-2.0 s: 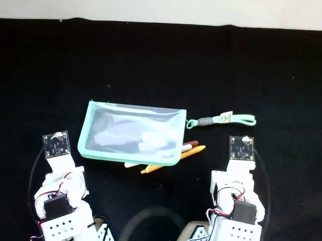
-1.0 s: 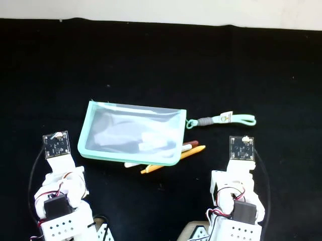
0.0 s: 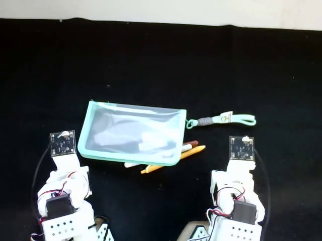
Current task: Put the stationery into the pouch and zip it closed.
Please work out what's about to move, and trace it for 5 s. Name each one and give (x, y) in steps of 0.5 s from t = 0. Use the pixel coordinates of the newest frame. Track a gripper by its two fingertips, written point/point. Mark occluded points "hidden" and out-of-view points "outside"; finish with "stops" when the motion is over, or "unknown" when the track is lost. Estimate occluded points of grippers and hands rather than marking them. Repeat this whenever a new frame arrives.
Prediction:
left gripper: (74, 185)/(78, 184) (73, 169)/(77, 169) (68, 146)/(72, 146) (66, 143)/(69, 142) (63, 139)/(67, 139) (55, 127)/(59, 127) (54, 83)/(59, 83) (78, 105)/(83, 105) (91, 112)/(116, 113) (91, 117)/(117, 120) (91, 119)/(118, 124)
right gripper: (226, 186)/(230, 186) (226, 177)/(230, 177) (226, 151)/(230, 152) (231, 155)/(235, 155) (236, 159)/(240, 159) (249, 139)/(254, 139) (258, 120)/(263, 121) (249, 115)/(254, 115) (242, 106)/(254, 107) (237, 118)/(254, 118) (230, 122)/(244, 117)

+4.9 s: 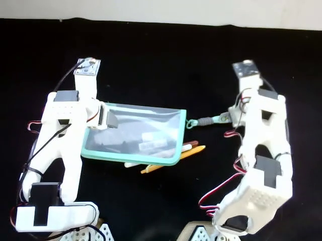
mint translucent zipper pouch: (133, 134) (133, 134) (136, 129) (146, 120) (152, 112) (144, 101) (141, 96) (146, 101) (147, 99) (150, 89) (128, 111)
left gripper: (91, 119)/(118, 124) (91, 119)/(118, 124) (91, 119)/(118, 124) (91, 119)/(118, 124) (93, 120)/(120, 124) (105, 121)/(131, 127) (112, 122)/(138, 129) (112, 122)/(138, 129) (112, 122)/(138, 129) (110, 123)/(137, 126) (86, 119)/(113, 114)
right gripper: (231, 122)/(247, 117) (225, 120)/(234, 114) (227, 98)/(231, 96) (230, 70)/(234, 69) (224, 43)/(229, 43) (186, 23)/(192, 22) (160, 9)/(166, 7) (151, 3)/(157, 2) (151, 0)/(157, 0) (136, 9)/(142, 6) (138, 12)/(146, 7)

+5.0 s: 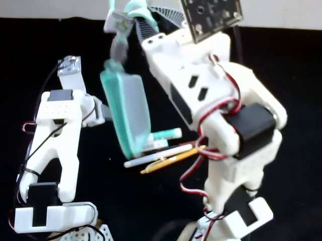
mint translucent zipper pouch: (128, 111) (146, 106) (139, 117) (124, 118) (114, 111) (124, 113) (134, 115) (146, 106) (136, 117) (130, 151) (131, 158)
left gripper: (86, 119)/(113, 114) (77, 120)/(104, 115) (63, 119)/(89, 110) (52, 113)/(77, 102) (41, 102)/(66, 91) (28, 99)/(54, 87) (15, 95)/(41, 83) (8, 93)/(34, 81) (8, 93)/(34, 81) (8, 93)/(34, 81) (8, 98)/(35, 86)
right gripper: (138, 12)/(146, 7) (146, 13)/(154, 7) (127, 24)/(134, 18) (115, 27)/(122, 20) (117, 20)/(124, 15) (121, 21)/(129, 15) (125, 22)/(134, 15) (132, 22)/(141, 14) (143, 16)/(152, 7) (108, 35)/(117, 26) (113, 49)/(123, 39)

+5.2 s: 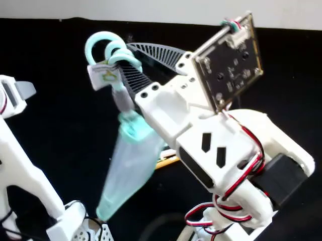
mint translucent zipper pouch: (132, 161) (125, 155) (122, 131) (142, 123) (129, 128) (122, 122) (119, 128) (111, 128) (105, 127) (109, 127) (114, 128)
green and white glue stick: (162, 135) (162, 135) (162, 135) (162, 135) hidden (157, 120) stops
left gripper: (8, 100)/(36, 88) (39, 122)/(71, 111) (54, 132)/(87, 126) (86, 126)/(115, 126) (90, 130)/(118, 133) (82, 127)/(112, 127) (78, 115)/(107, 112) (74, 112)/(104, 109) (59, 108)/(91, 102) (46, 106)/(85, 100) (33, 104)/(79, 98)
right gripper: (115, 55)/(126, 45) (108, 56)/(119, 46) (105, 23)/(116, 13) (84, 11)/(92, 4) (67, 30)/(75, 23) (91, 20)/(101, 9) (100, 21)/(108, 12) (103, 35)/(112, 26) (97, 51)/(106, 43) (105, 53)/(114, 45) (112, 56)/(122, 47)

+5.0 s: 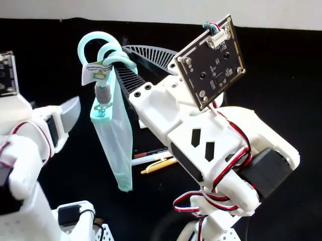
mint translucent zipper pouch: (114, 128) (115, 128) (115, 128) (115, 127) (115, 125) (115, 123) (120, 111) (123, 106) (146, 82) (174, 72) (163, 66)
left gripper: (33, 104)/(79, 98) (43, 104)/(87, 102) (52, 105)/(96, 106) (66, 106)/(100, 108) (81, 107)/(102, 110) (97, 108)/(104, 111) (97, 102)/(103, 106) (95, 105)/(101, 108) (102, 111)/(106, 113) (98, 104)/(101, 106) (80, 93)/(84, 95)
right gripper: (112, 56)/(122, 47) (112, 56)/(122, 47) (112, 56)/(122, 47) (121, 51)/(131, 42) (136, 42)/(146, 35) (151, 34)/(161, 27) (167, 20)/(177, 14) (164, 10)/(174, 3) (138, 0)/(146, 0) (154, 0)/(162, 0) (153, 0)/(161, 0)

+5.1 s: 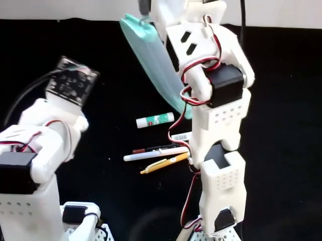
mint translucent zipper pouch: (158, 65) (155, 73) (151, 81) (152, 86) (152, 89) (148, 92) (140, 99) (132, 105) (124, 115) (117, 127) (105, 128)
green and white glue stick: (155, 120) (155, 120) (155, 121) (155, 121) (155, 123) (156, 127) hidden hidden hidden hidden (156, 132)
left gripper: (75, 91)/(80, 93) (97, 101)/(101, 103) (119, 111)/(123, 113) (135, 123)/(139, 126) (141, 131)/(144, 135) (139, 135)/(143, 138) (140, 136)/(144, 139) (141, 137)/(144, 140) (138, 141)/(142, 144) (134, 147)/(137, 150) (90, 146)/(94, 149)
right gripper: (152, 0)/(160, 0) (154, 0)/(162, 0) (155, 0)/(164, 0) (162, 0)/(171, 0) (163, 0)/(172, 0) (152, 0)/(163, 0) (130, 5)/(140, 1) (108, 9)/(117, 2) (96, 16)/(105, 7) (91, 24)/(100, 16) (75, 32)/(84, 25)

